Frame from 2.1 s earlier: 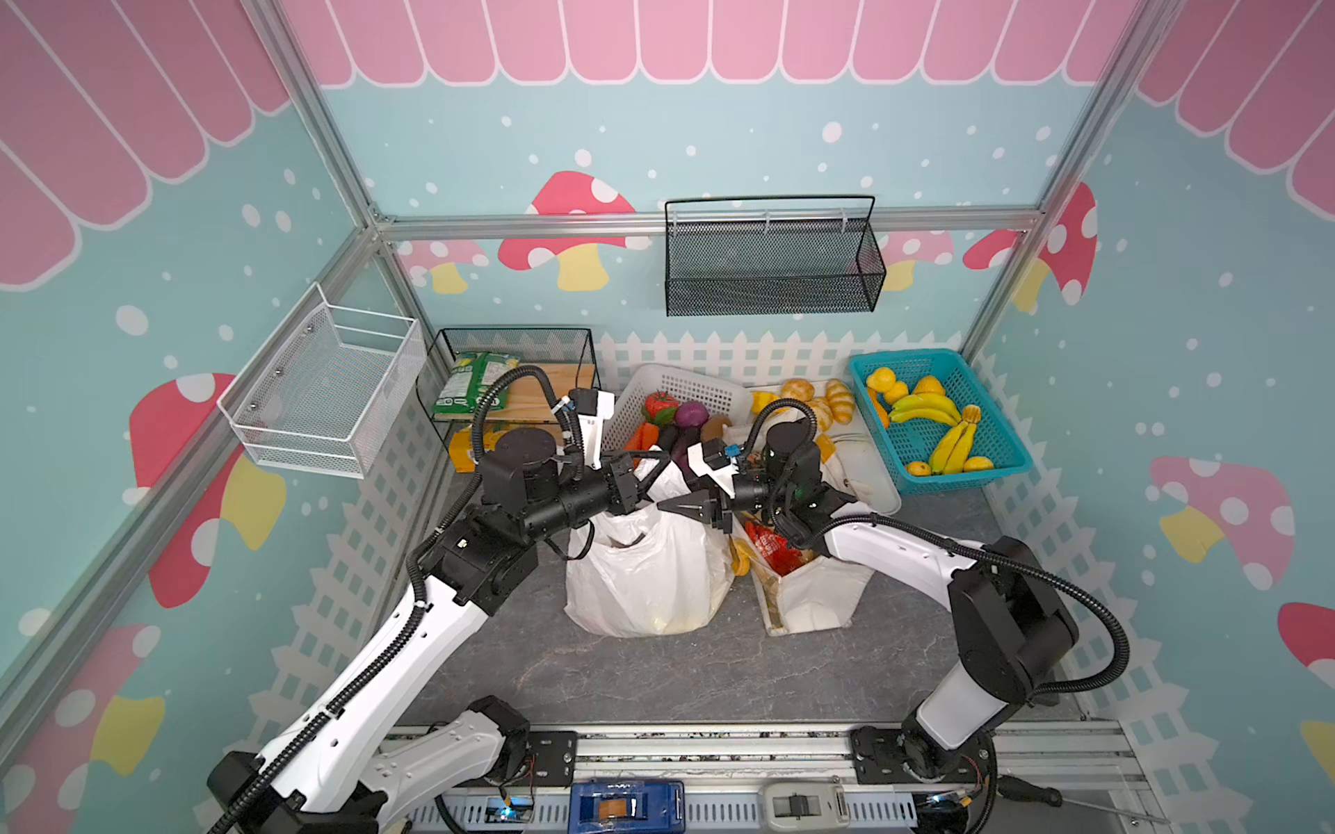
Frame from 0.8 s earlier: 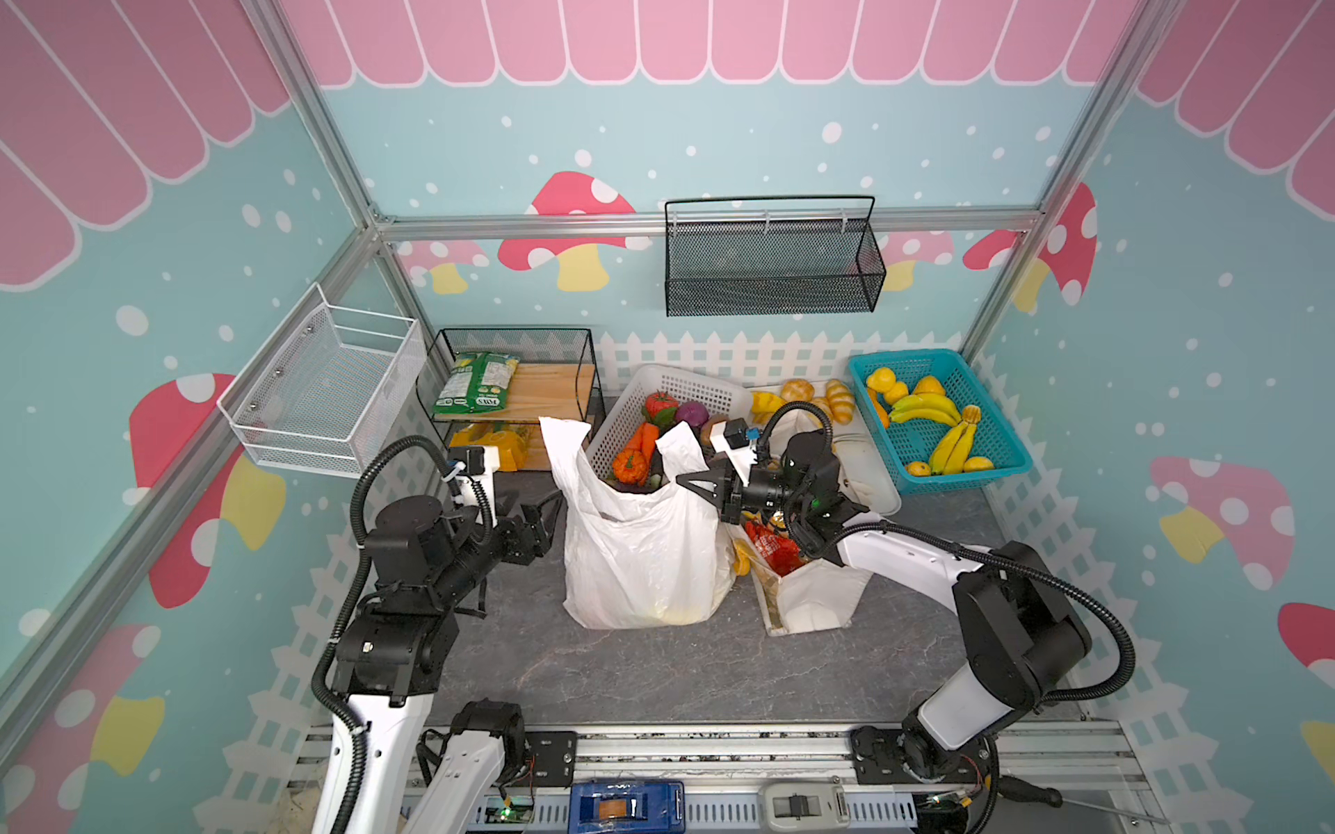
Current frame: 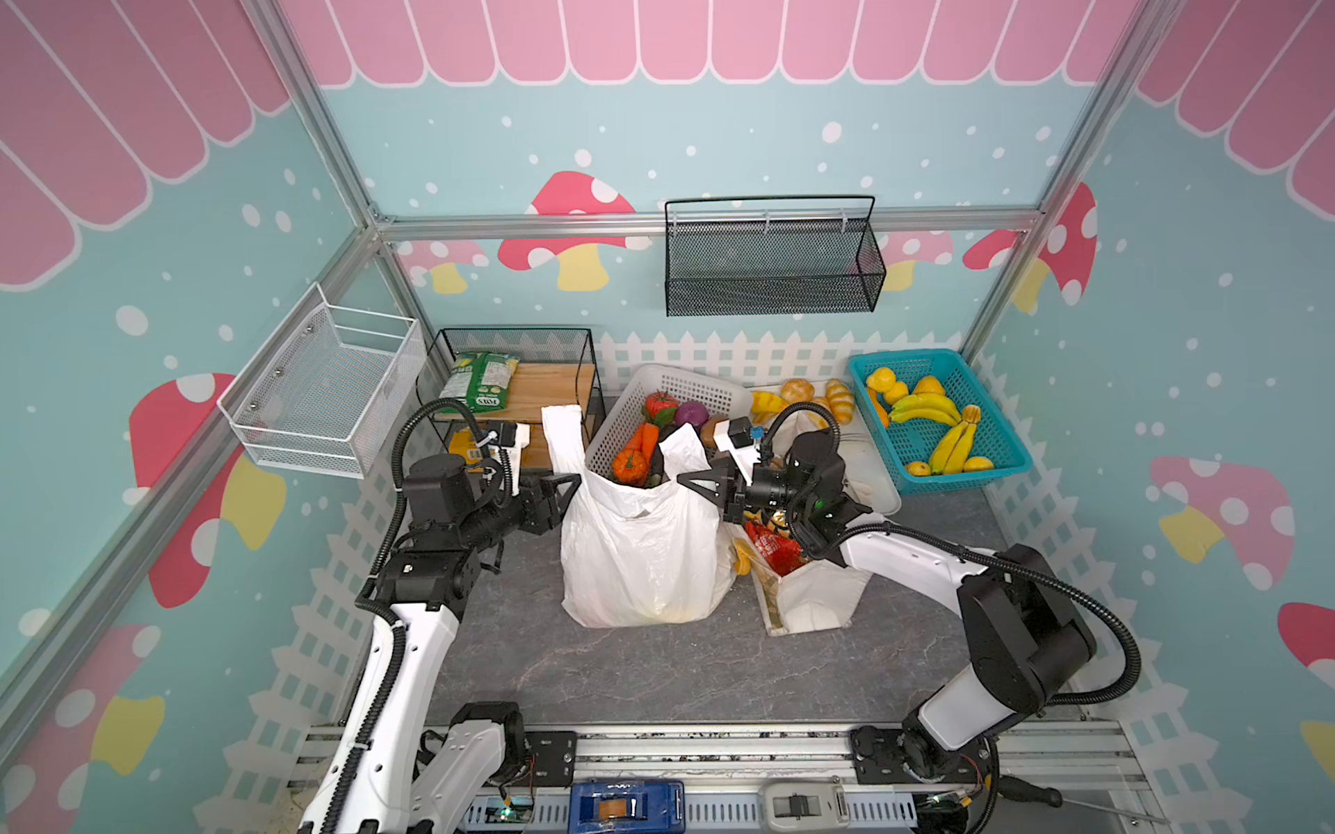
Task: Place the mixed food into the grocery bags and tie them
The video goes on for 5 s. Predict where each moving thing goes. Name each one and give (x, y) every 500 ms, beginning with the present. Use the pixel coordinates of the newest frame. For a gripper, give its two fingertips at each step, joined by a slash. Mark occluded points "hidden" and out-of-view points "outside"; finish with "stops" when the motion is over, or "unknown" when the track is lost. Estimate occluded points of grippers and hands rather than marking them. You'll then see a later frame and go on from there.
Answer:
robot's left gripper: (549, 472)/(578, 478) (561, 455)/(588, 467) (600, 482)/(601, 482) (643, 524)/(643, 524) (649, 515)/(649, 516) (645, 510)/(645, 511) (649, 505)/(649, 505) (651, 500)/(652, 505) (646, 443)/(667, 469) (687, 439)/(704, 460) (688, 444)/(705, 469)
robot's right gripper: (679, 477)/(679, 476) (679, 478)/(679, 477) (678, 475)/(678, 474) (675, 476)/(675, 475) (676, 495)/(677, 491) (679, 512)/(678, 486) (673, 514)/(671, 486) (671, 495)/(672, 488) stops

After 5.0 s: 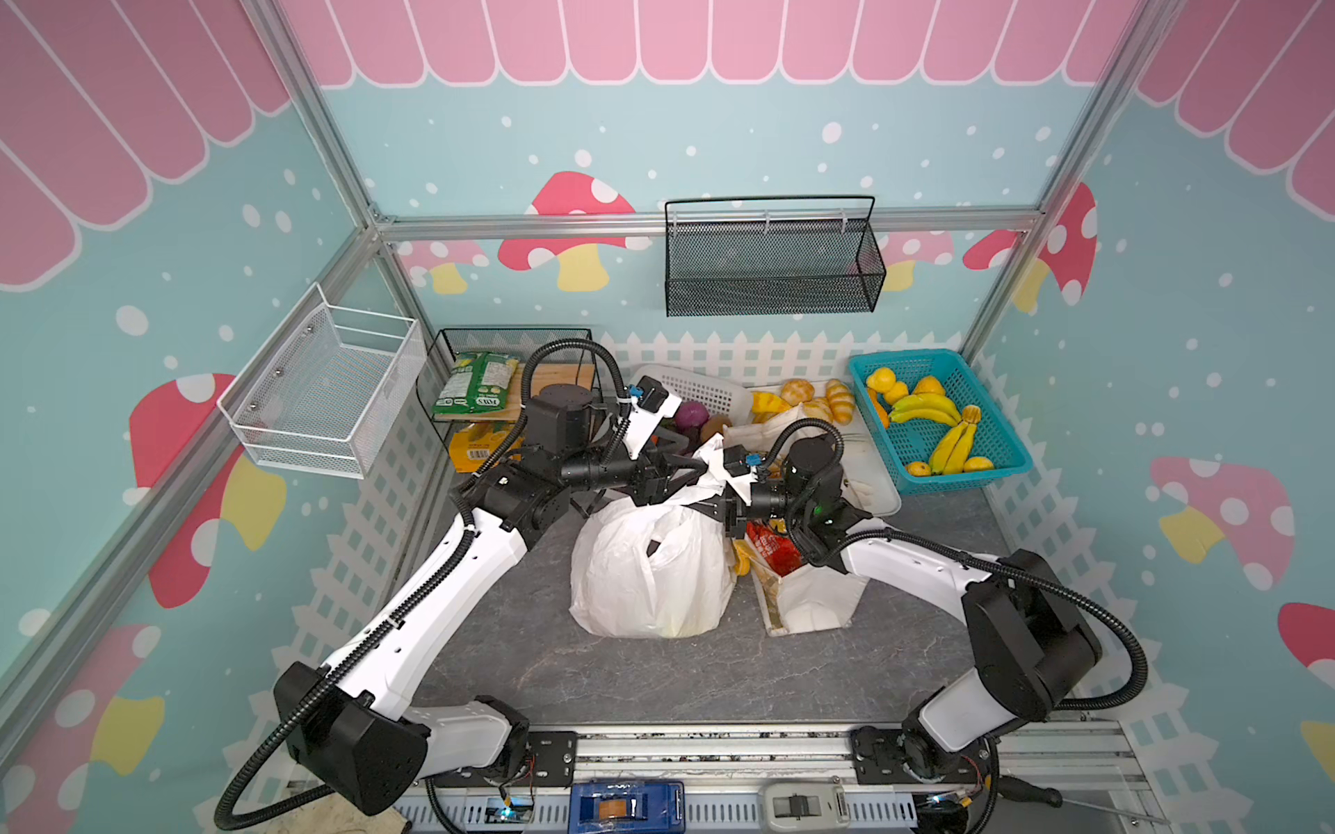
robot's left gripper: (688, 444)/(705, 468) (699, 451)/(711, 471) (697, 458)/(698, 458) (685, 456)/(686, 457) (674, 501)/(675, 502) (665, 531)/(666, 532) (657, 542)/(657, 543) (655, 548)/(655, 549) (659, 544)/(659, 545) (663, 535)/(663, 536) (665, 531)/(665, 531)

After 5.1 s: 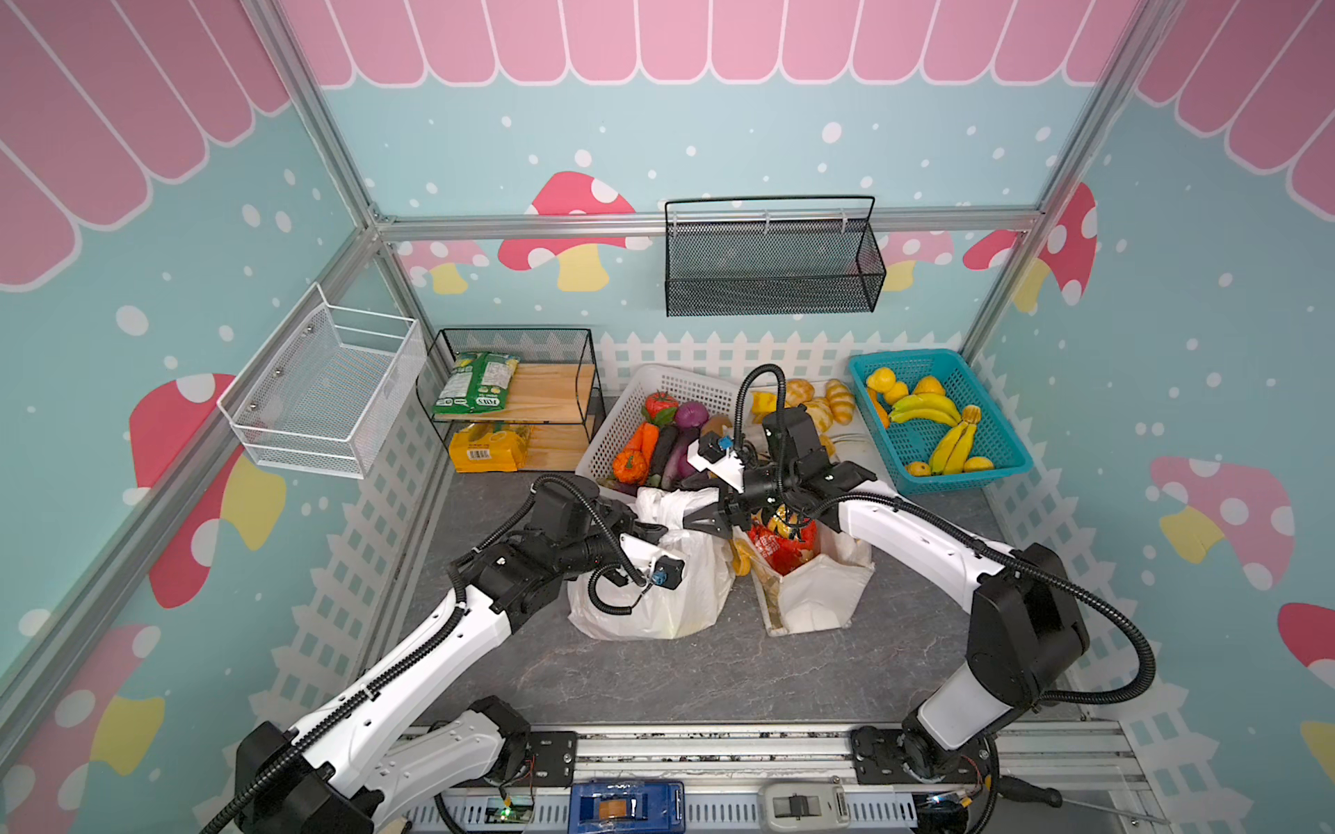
robot's left gripper: (665, 531)/(665, 531) (665, 530)/(665, 531) (665, 531)/(664, 531) (662, 522)/(660, 542) (645, 493)/(664, 532) (654, 482)/(673, 512) (662, 502)/(662, 502) (668, 512)/(668, 513) (668, 513)/(669, 514) (642, 512)/(647, 520) (645, 507)/(645, 508)
robot's right gripper: (679, 522)/(683, 486) (681, 523)/(682, 485) (667, 526)/(667, 495) (667, 506)/(668, 505) (682, 504)/(682, 502) (682, 501)/(682, 499) (685, 498)/(685, 496) (682, 519)/(685, 487) (669, 514)/(669, 508) (671, 503)/(671, 501) (656, 497)/(657, 496)

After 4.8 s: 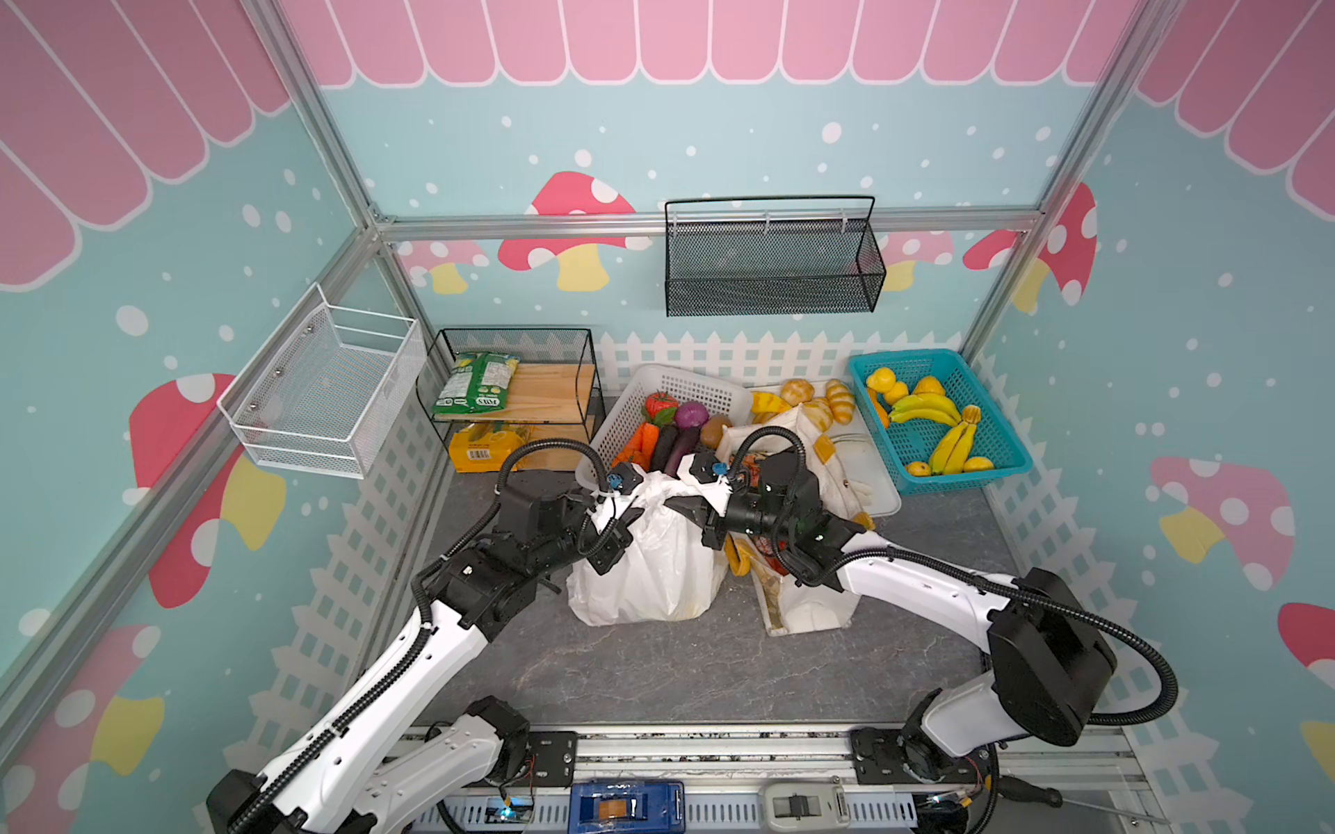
white plastic grocery bag: (649, 555) (648, 559) (647, 563) (644, 565) (643, 566) (645, 572) stops
robot's left gripper: (641, 510)/(641, 510) (660, 519)/(661, 520) (656, 522)/(675, 541) (608, 500)/(622, 513) (646, 515)/(651, 523) (666, 534)/(676, 547) (651, 521)/(663, 533) (653, 519)/(662, 530) (655, 516)/(667, 532) (659, 524)/(660, 526) (632, 518)/(648, 539)

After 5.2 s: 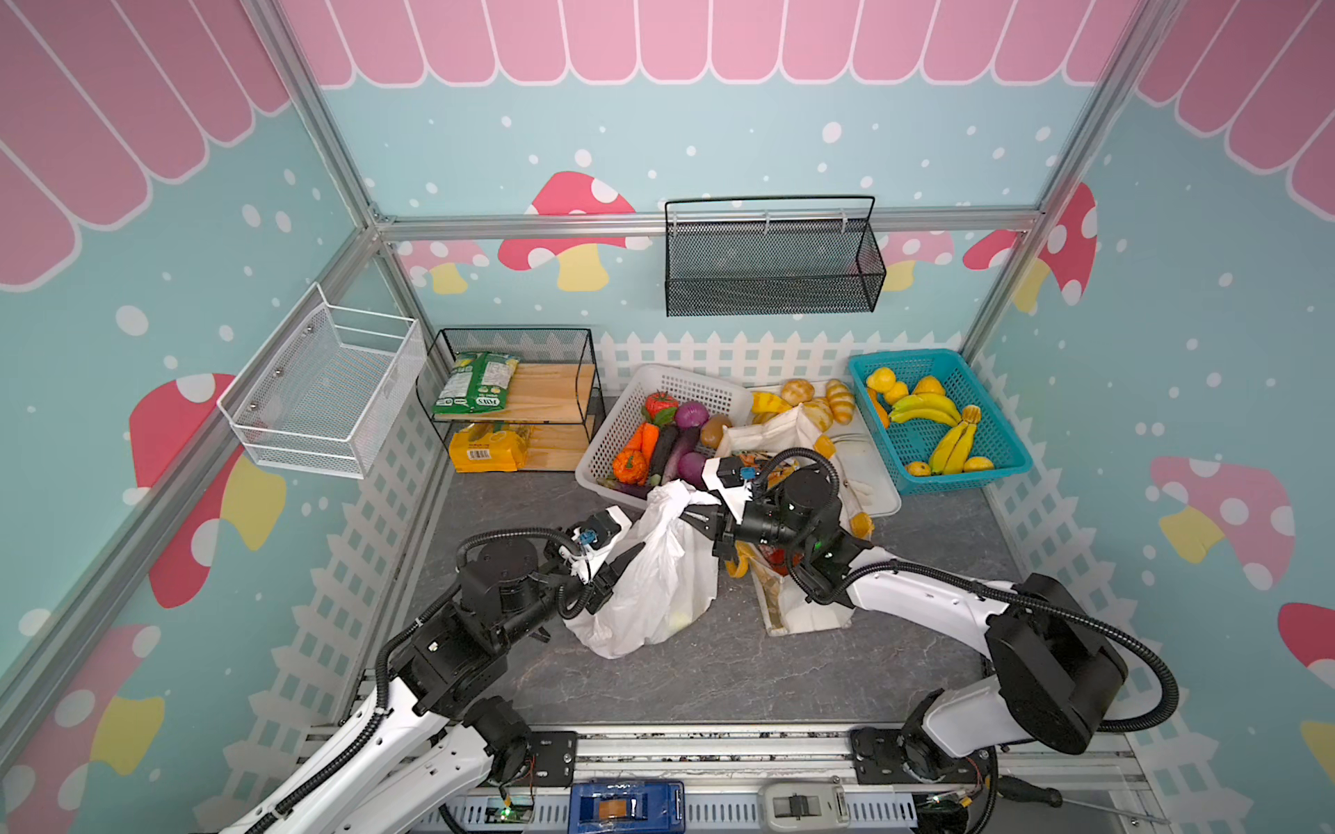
robot's left gripper: (624, 522)/(642, 544) (633, 501)/(666, 527) (633, 500)/(638, 503) (648, 504)/(649, 504) (669, 508)/(670, 509) (681, 520)/(697, 536) (626, 507)/(654, 533) (670, 533)/(677, 539) (662, 521)/(679, 534) (636, 503)/(649, 515) (657, 514)/(664, 529)

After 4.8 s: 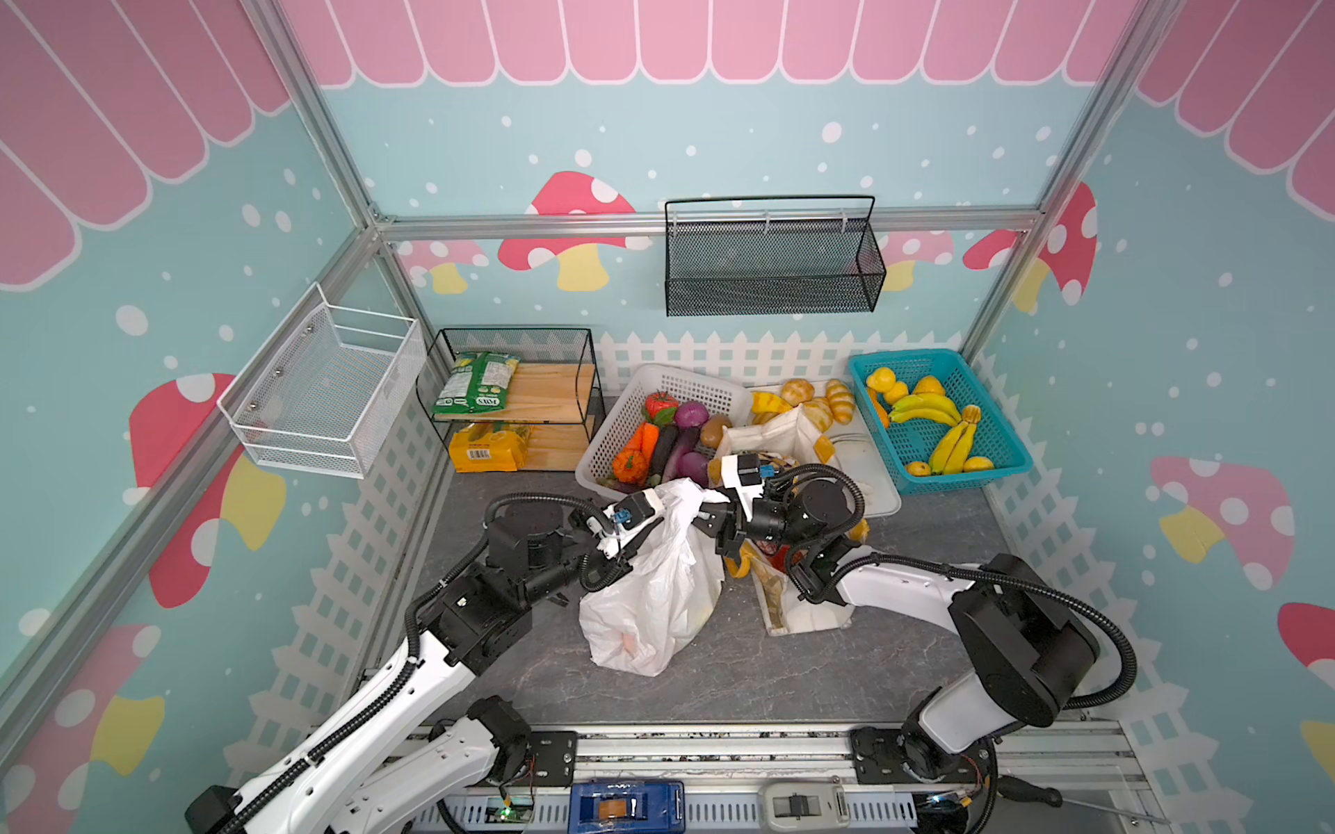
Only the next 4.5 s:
robot's right gripper: (670, 504)/(670, 502) (670, 504)/(670, 502) (670, 504)/(670, 502) (670, 504)/(670, 503) (688, 516)/(696, 493) (737, 534)/(749, 515) (711, 540)/(720, 523) (715, 523)/(728, 505) (714, 521)/(722, 508) (724, 517)/(724, 516)

